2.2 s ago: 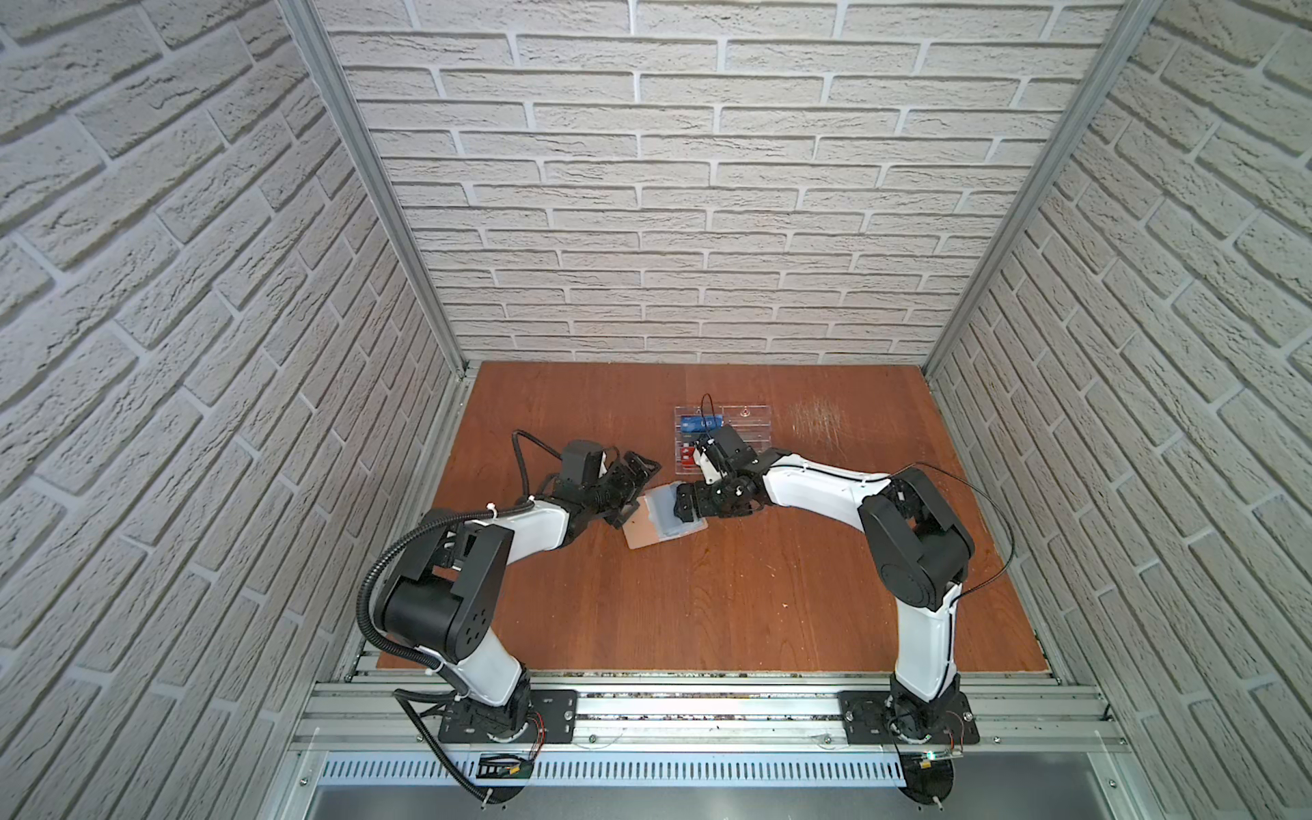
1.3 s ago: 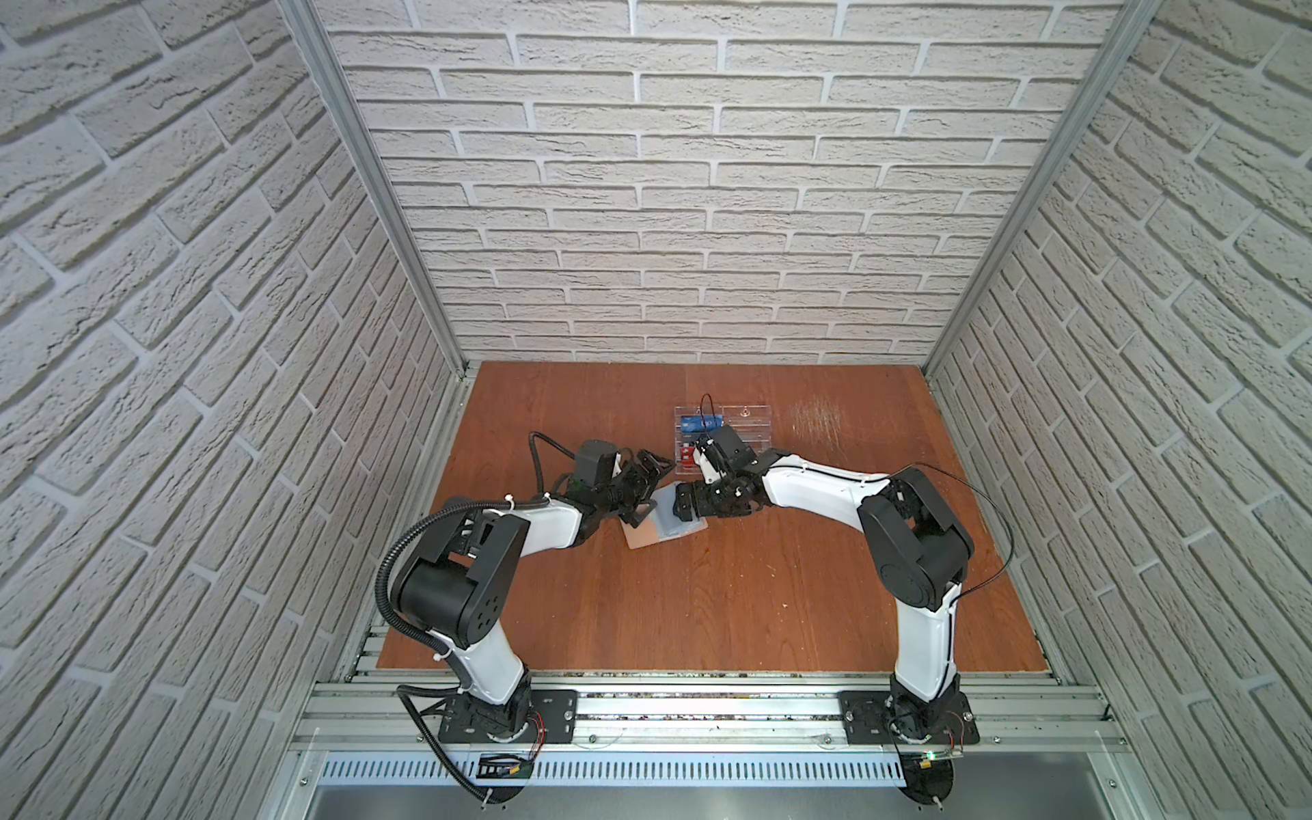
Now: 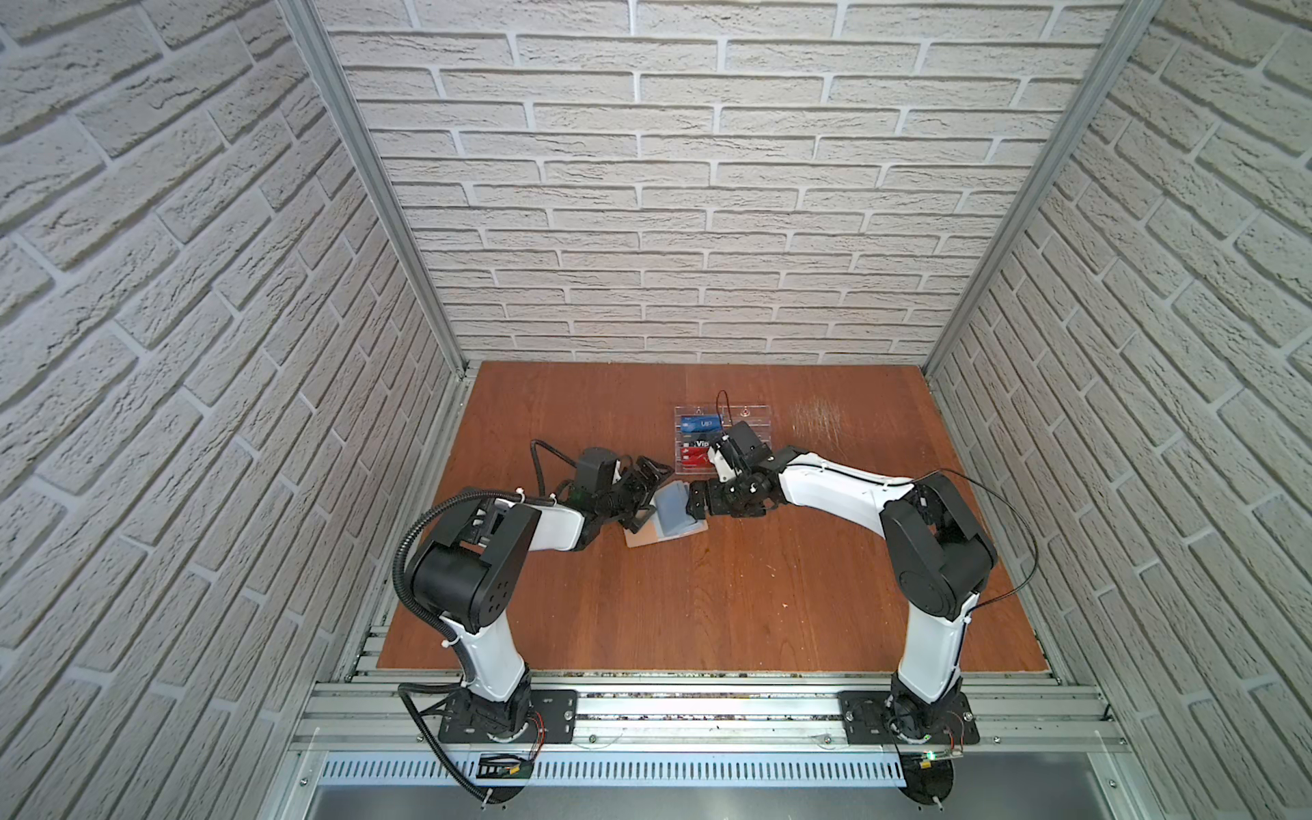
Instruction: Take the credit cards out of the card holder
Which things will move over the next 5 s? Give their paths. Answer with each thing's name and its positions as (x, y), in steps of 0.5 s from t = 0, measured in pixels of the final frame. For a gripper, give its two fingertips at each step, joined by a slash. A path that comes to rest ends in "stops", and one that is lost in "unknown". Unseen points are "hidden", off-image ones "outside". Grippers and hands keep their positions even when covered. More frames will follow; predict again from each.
robot's left gripper: (656, 507)/(673, 471) (656, 507)/(673, 471) (655, 507)/(672, 471) (655, 507)/(672, 471) (653, 507)/(669, 471) (635, 497)/(648, 459) (653, 493)/(666, 455) (660, 503)/(672, 465) stops

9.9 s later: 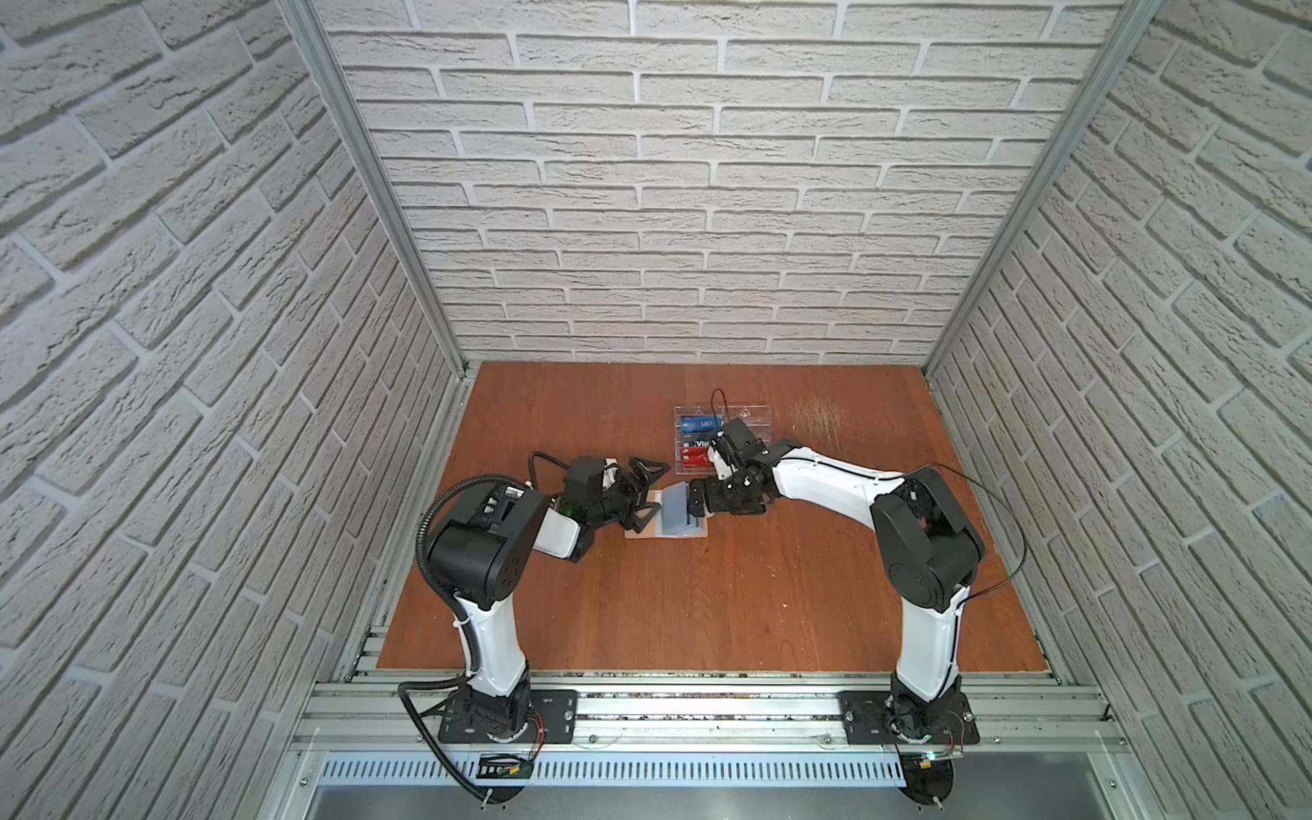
robot's left gripper: (658, 505)/(667, 468) (658, 505)/(667, 468) (642, 507)/(651, 469) (635, 509)/(643, 469) (631, 505)/(640, 465) (627, 504)/(636, 464) (627, 514)/(636, 474) (628, 512)/(637, 473) (630, 502)/(637, 462) (637, 509)/(645, 470) (637, 510)/(645, 472)
robot's right gripper: (690, 509)/(733, 508) (682, 501)/(725, 500) (667, 511)/(710, 508) (662, 511)/(705, 507) (668, 512)/(711, 508) (666, 494)/(705, 490) (646, 510)/(677, 508) (637, 520)/(665, 521) (639, 519)/(666, 520) (648, 525)/(675, 526) (659, 524)/(685, 525)

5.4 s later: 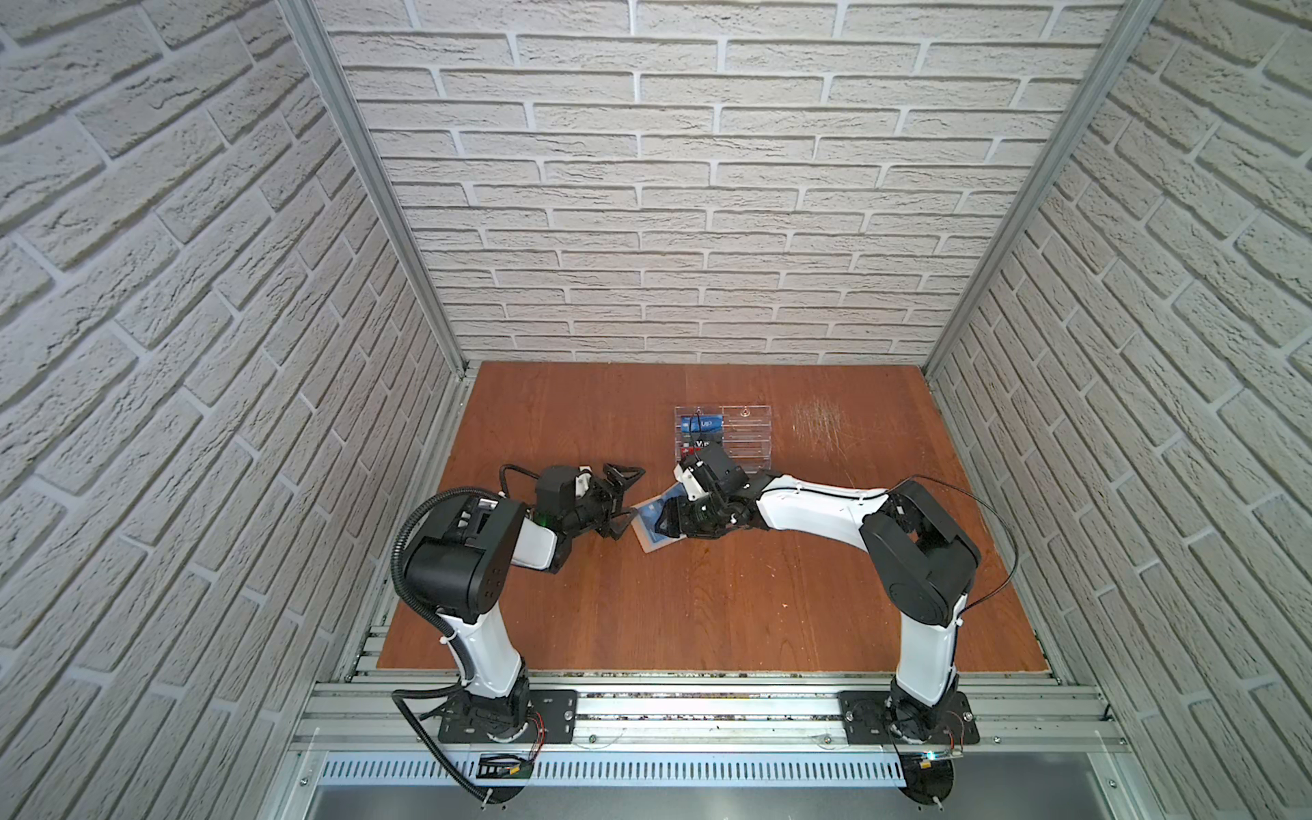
robot's right gripper: (658, 527)/(683, 529) (660, 530)/(682, 533) (658, 526)/(679, 530) (656, 521)/(674, 526) (654, 517)/(667, 520) (656, 515)/(663, 517) (656, 512)/(661, 513) (658, 509)/(661, 510) (658, 505)/(662, 506) stops

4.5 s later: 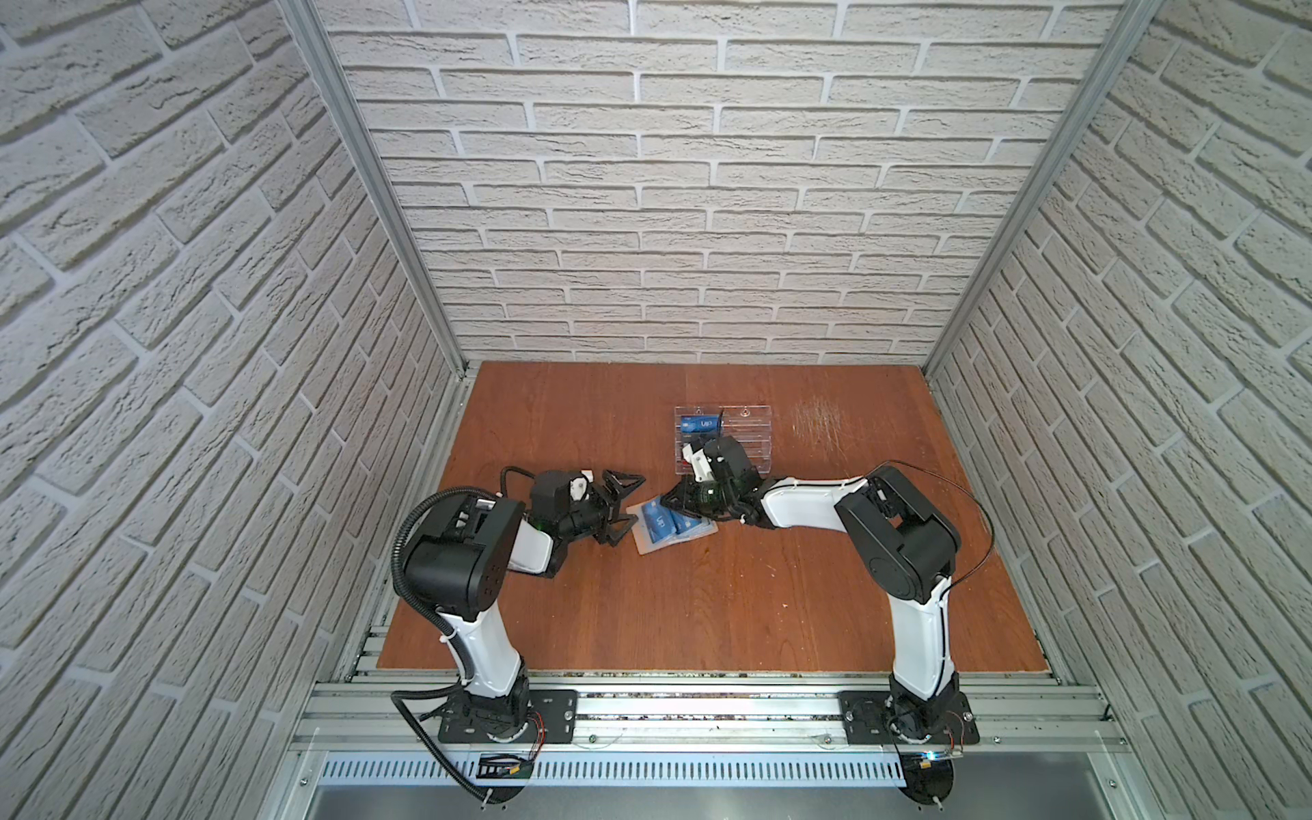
robot's right gripper: (661, 501)/(662, 502) (663, 499)/(664, 499) (671, 494)/(672, 495) (674, 492)/(676, 492) (674, 500)/(681, 502) (673, 511)/(684, 514) (672, 515)/(684, 518) (672, 513)/(679, 515) (672, 508)/(674, 508) stops

